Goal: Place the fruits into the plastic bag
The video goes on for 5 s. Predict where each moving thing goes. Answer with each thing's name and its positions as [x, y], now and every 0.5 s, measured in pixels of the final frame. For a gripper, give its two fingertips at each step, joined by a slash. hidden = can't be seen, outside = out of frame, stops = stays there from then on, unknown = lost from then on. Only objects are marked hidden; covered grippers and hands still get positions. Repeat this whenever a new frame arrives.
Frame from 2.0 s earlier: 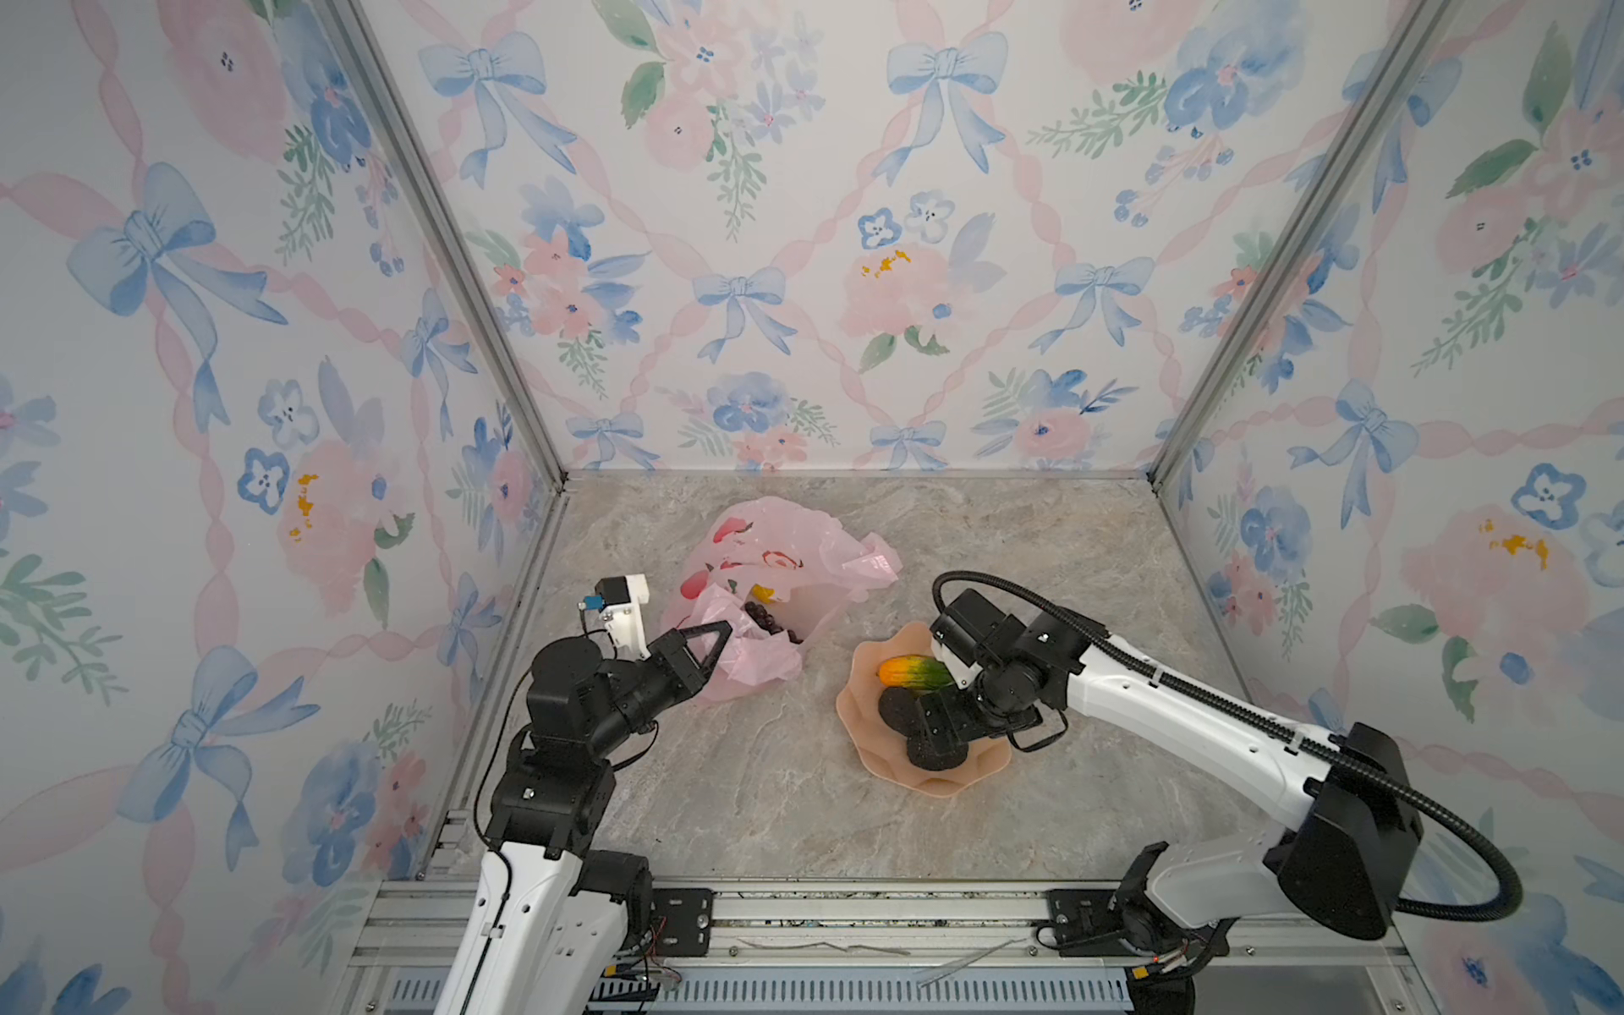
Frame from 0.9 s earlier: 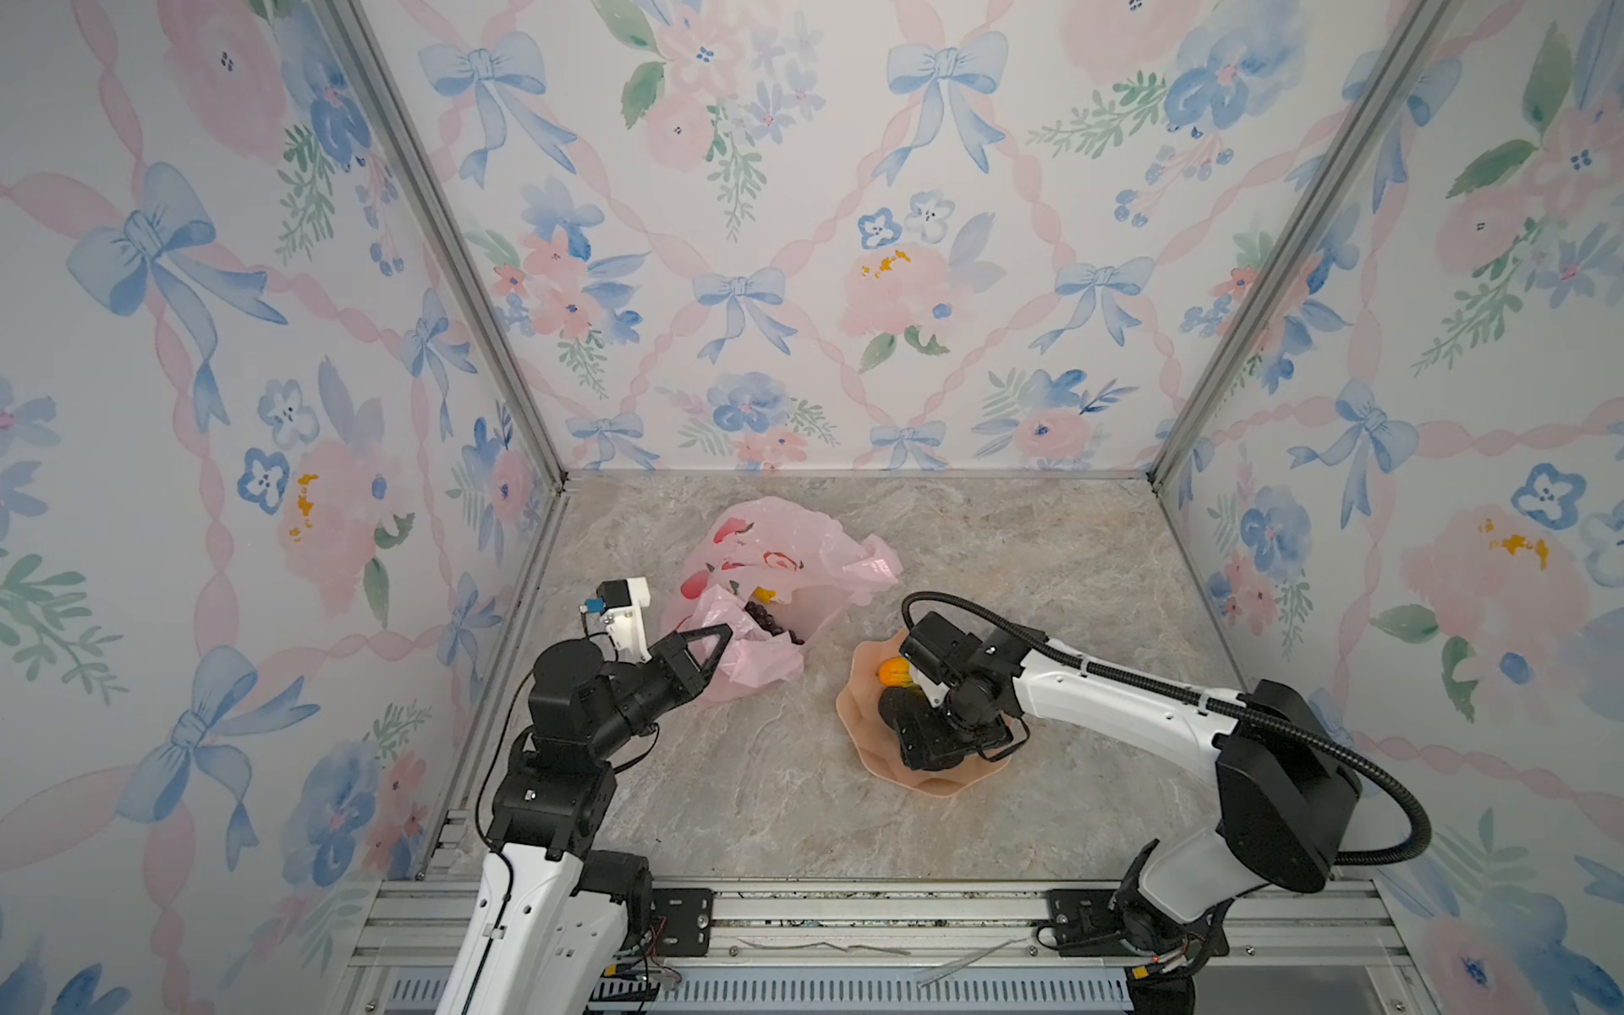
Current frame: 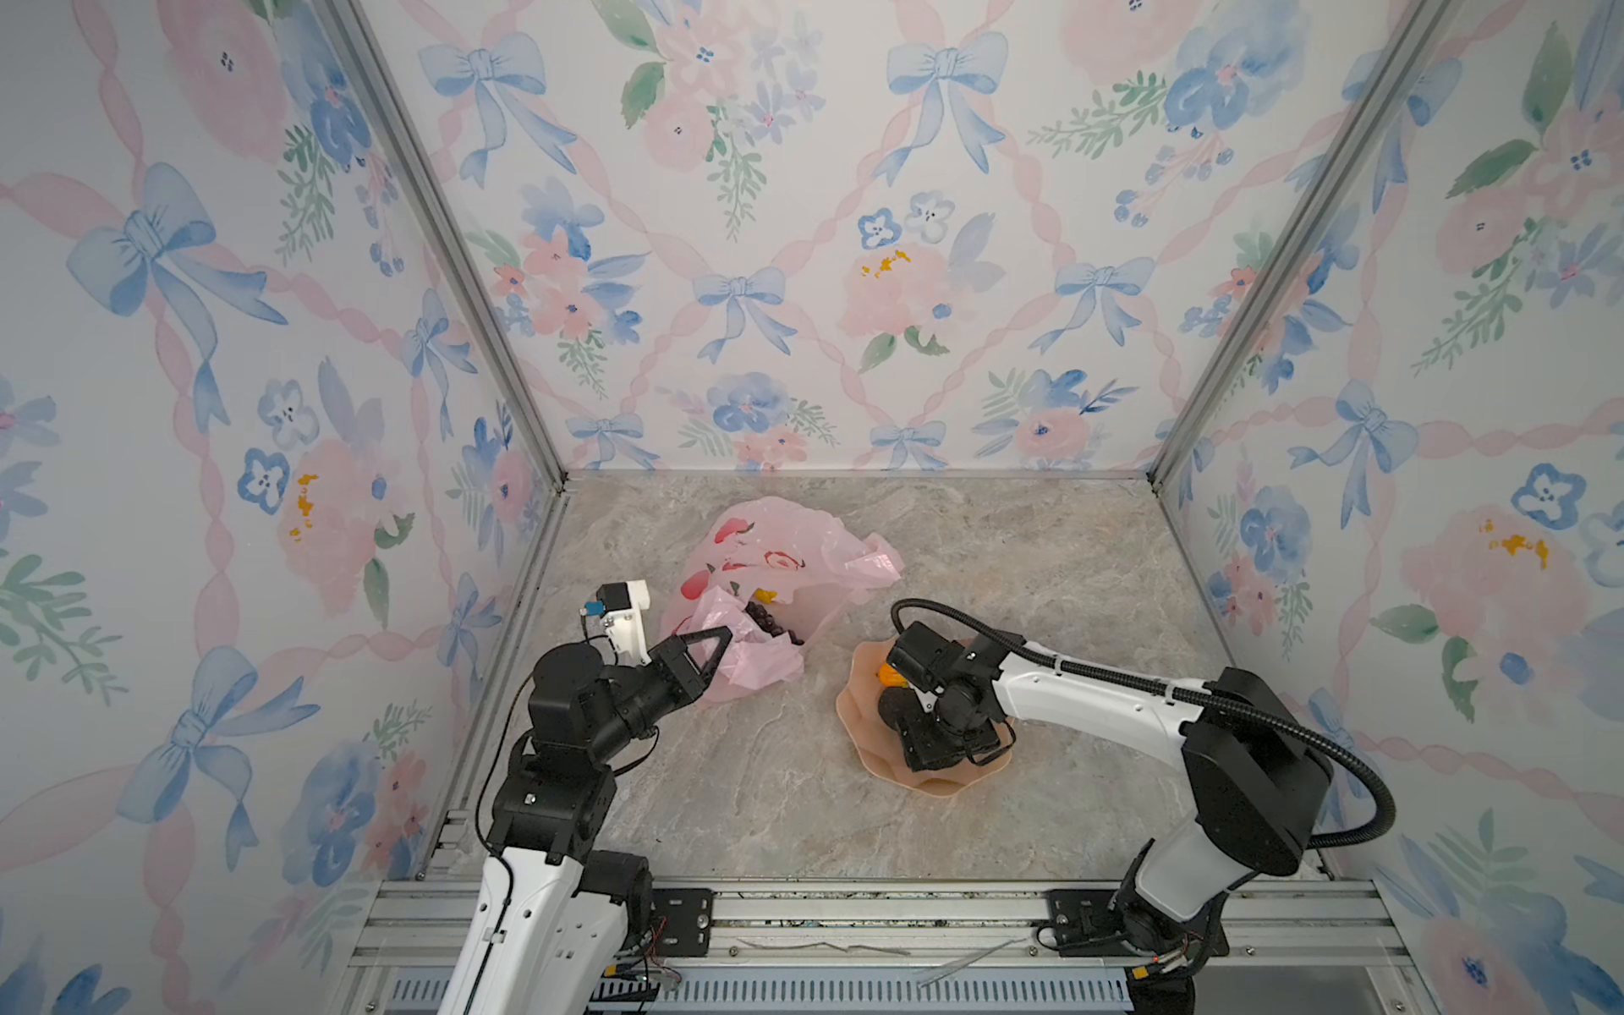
dark avocado: [934, 746] [934, 738] [924, 713] [876, 649] [835, 623] [807, 626] [771, 616] [766, 614] [762, 618] stops
robot's right gripper: [910, 763]/[958, 750] [911, 753]/[959, 740] [898, 722]/[943, 716] [856, 652]/[894, 652] [811, 622]/[848, 622] [789, 637]/[828, 634] [760, 629]/[799, 623] [745, 638]/[785, 629] [743, 651]/[785, 643] [727, 651]/[771, 646] [718, 644]/[765, 641]

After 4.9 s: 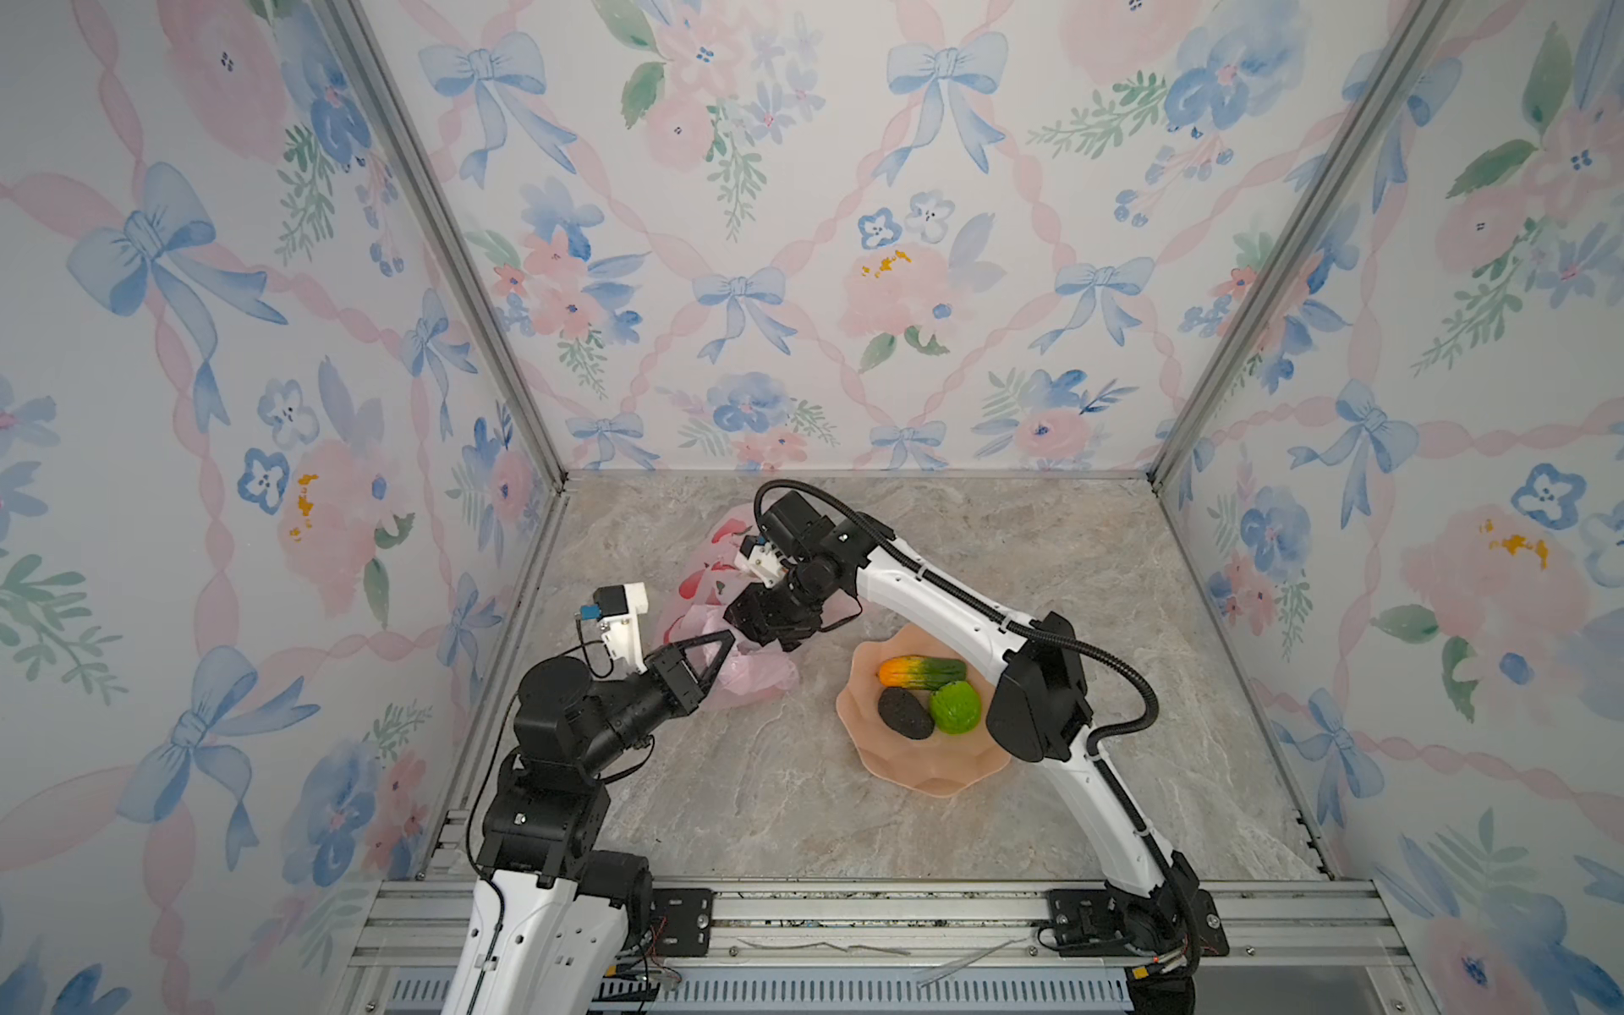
robot's right gripper: [719, 645]/[765, 642] [715, 643]/[764, 640] [719, 650]/[768, 647] [738, 636]/[788, 629] [812, 645]/[866, 628] [909, 678]/[969, 657] [930, 705]/[989, 678] [934, 724]/[988, 695] [938, 726]/[985, 701] stops

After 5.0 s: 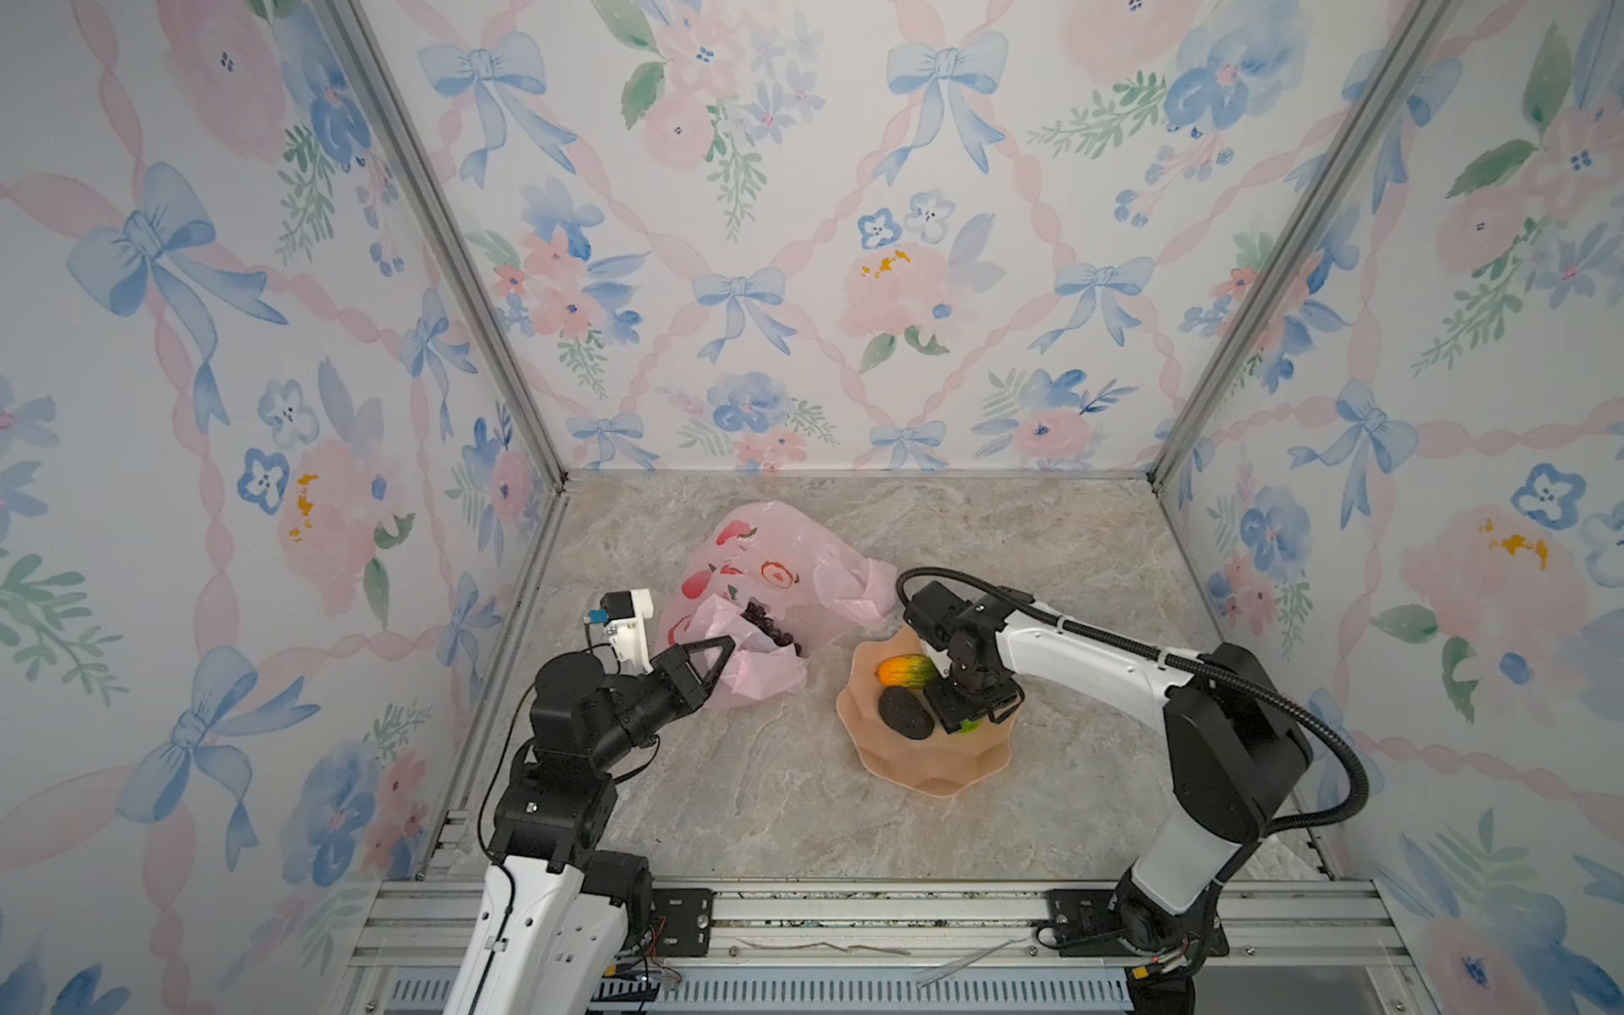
green lime: [959, 708] [957, 690] [921, 650] [858, 609] [816, 620] [782, 634] [769, 637] hidden hidden hidden hidden
robot's right gripper: [947, 723]/[982, 706] [956, 705]/[993, 692] [913, 663]/[947, 659] [846, 620]/[877, 619] [798, 631]/[829, 629] [773, 659]/[804, 655] [739, 666]/[770, 663] [724, 673]/[754, 672] [712, 688]/[746, 688] [707, 687]/[751, 686] [772, 646]/[826, 626]

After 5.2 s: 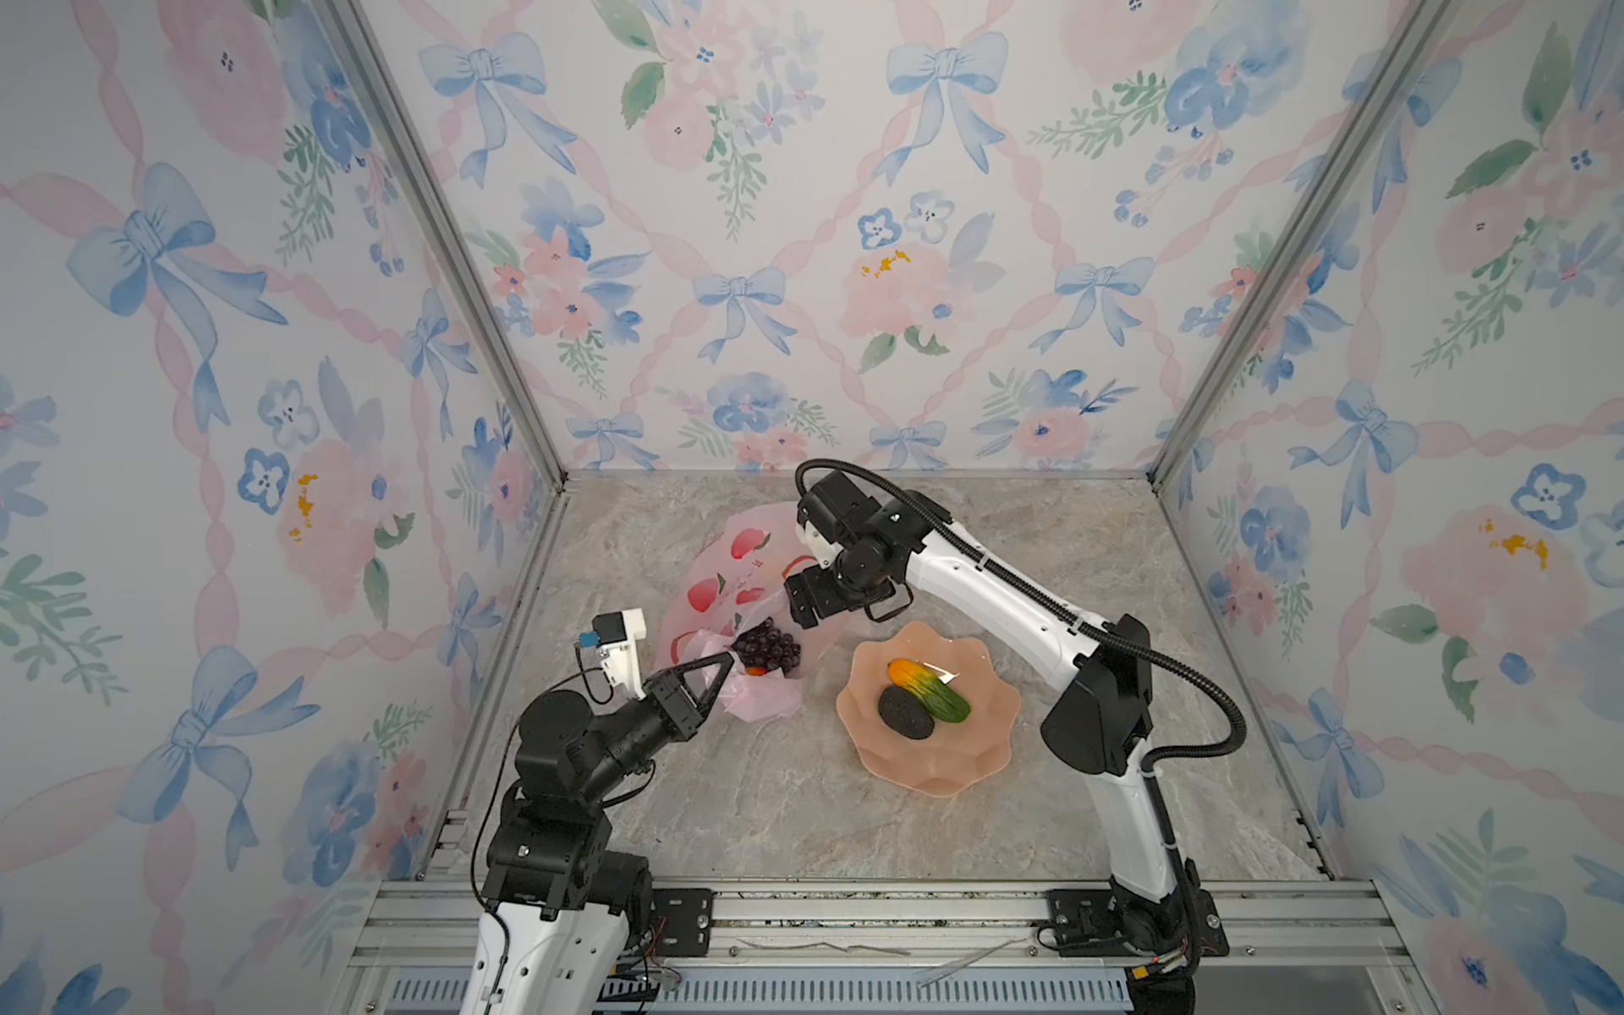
robot's right gripper: [795, 616]/[849, 596] [811, 547]/[865, 532] [874, 537]/[925, 524] [955, 592]/[1007, 591] [933, 682]/[990, 671] [876, 712]/[918, 695] [876, 719]/[916, 700] [888, 728]/[927, 707] [884, 740]/[921, 718] [889, 737]/[913, 723] [901, 735]/[925, 721]

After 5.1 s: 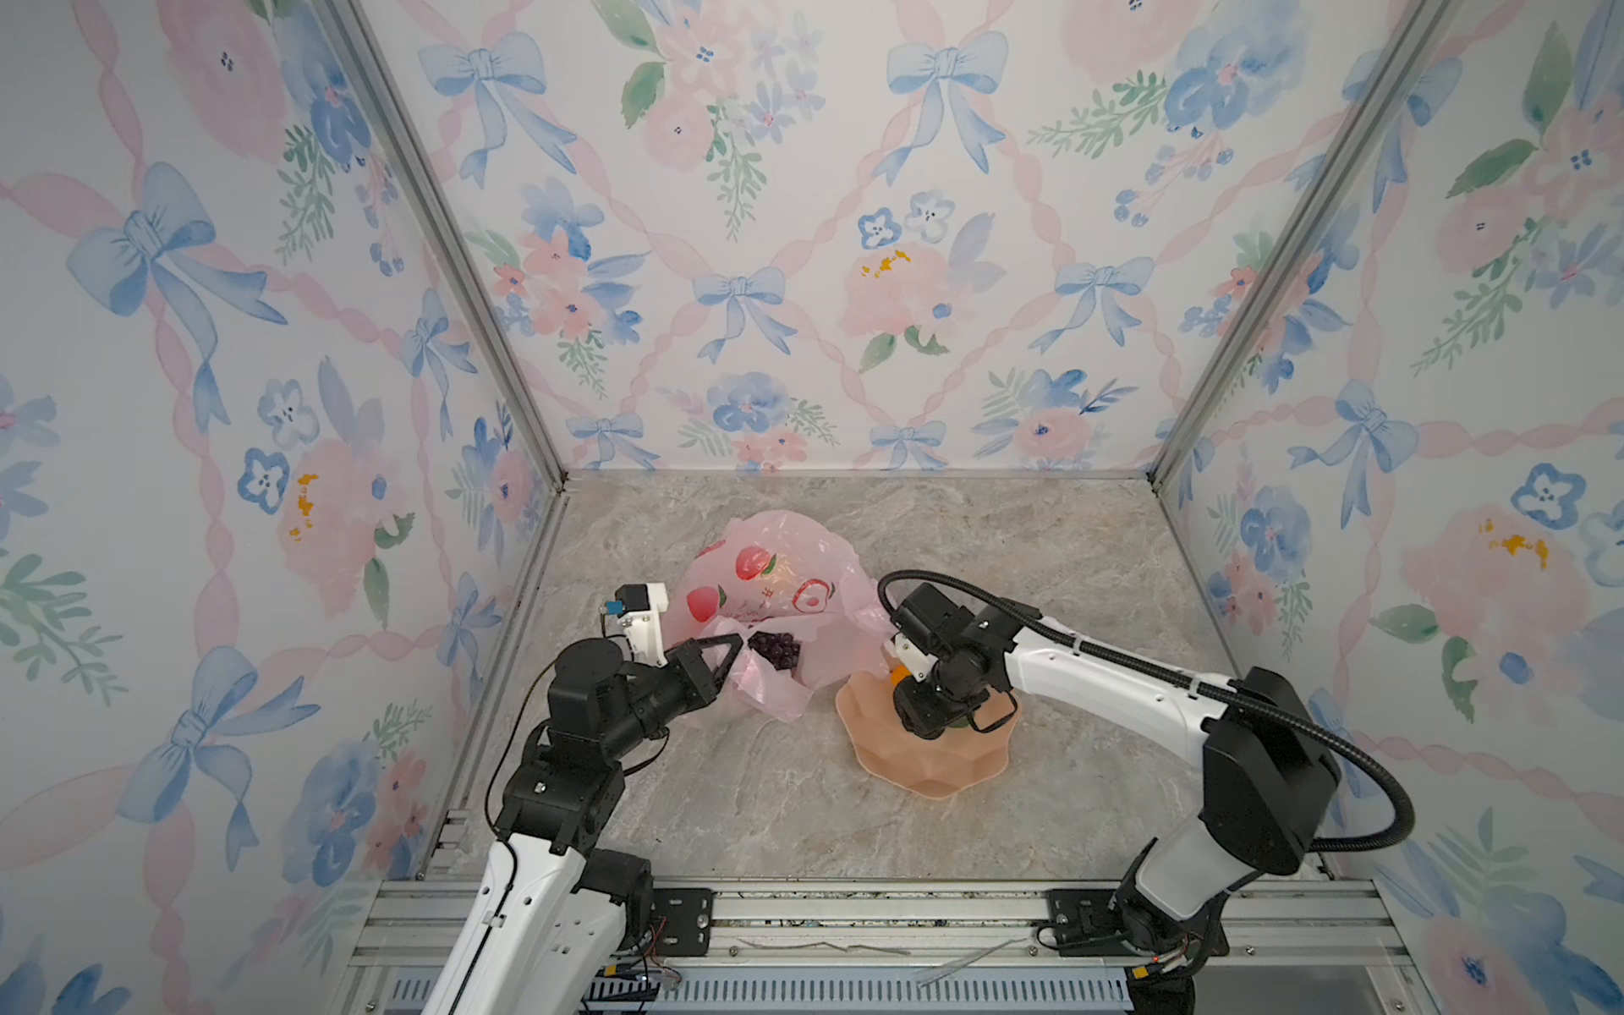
dark avocado: [919, 708] [966, 668] [918, 641] [853, 635] [816, 637] [779, 639] [770, 639] [768, 638] [766, 637] [766, 637] hidden
robot's left gripper: [738, 640]/[739, 639] [739, 642]/[740, 641] [745, 646]/[746, 646] [749, 649]/[750, 649] [752, 652]/[753, 651] [763, 660]/[764, 661] [768, 667]/[769, 667] [758, 658]/[759, 658] stops
robot's right gripper: [908, 725]/[933, 712] [955, 689]/[982, 682] [911, 645]/[935, 641] [818, 669]/[841, 667] [798, 706]/[821, 702] [768, 675]/[791, 675] [753, 612]/[773, 619] [756, 658]/[778, 664] [727, 649]/[750, 655] [715, 643]/[752, 655] [713, 641]/[754, 651]

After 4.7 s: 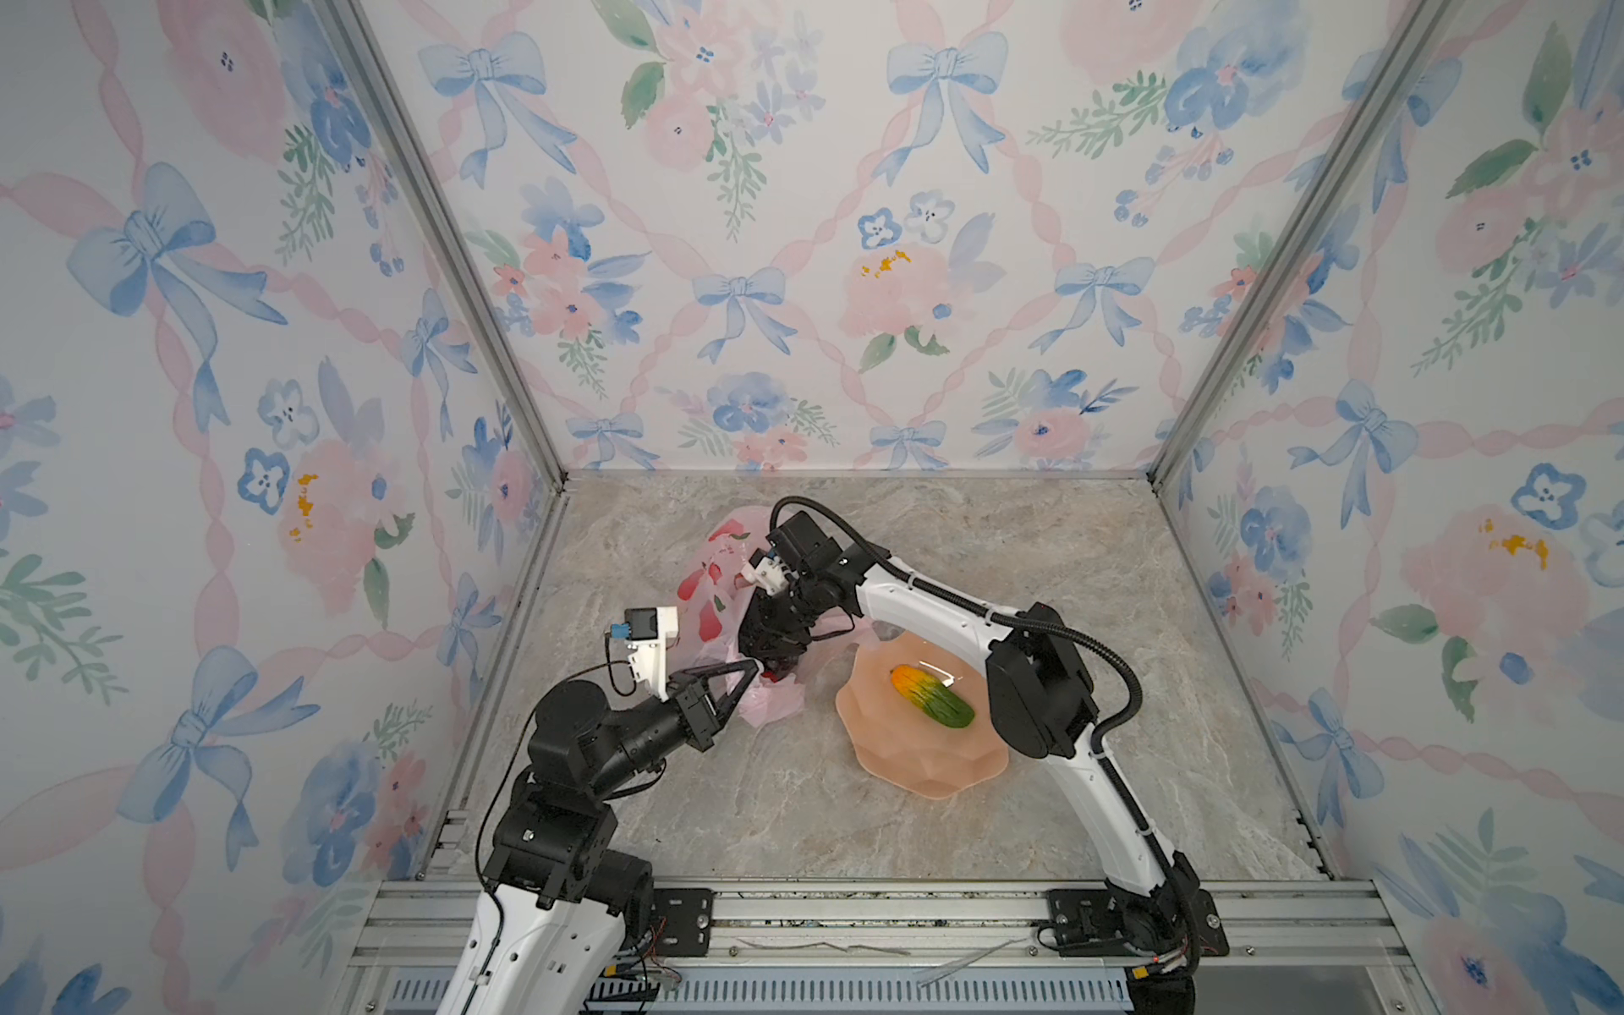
robot's right gripper: [713, 641]/[751, 653] [719, 636]/[762, 642] [746, 617]/[792, 613] [801, 600]/[848, 590] [933, 616]/[987, 613] [948, 651]/[1009, 642] [935, 669]/[994, 658] [922, 681]/[980, 669] [914, 689]/[970, 677] [902, 706]/[957, 693] [898, 720]/[952, 703]

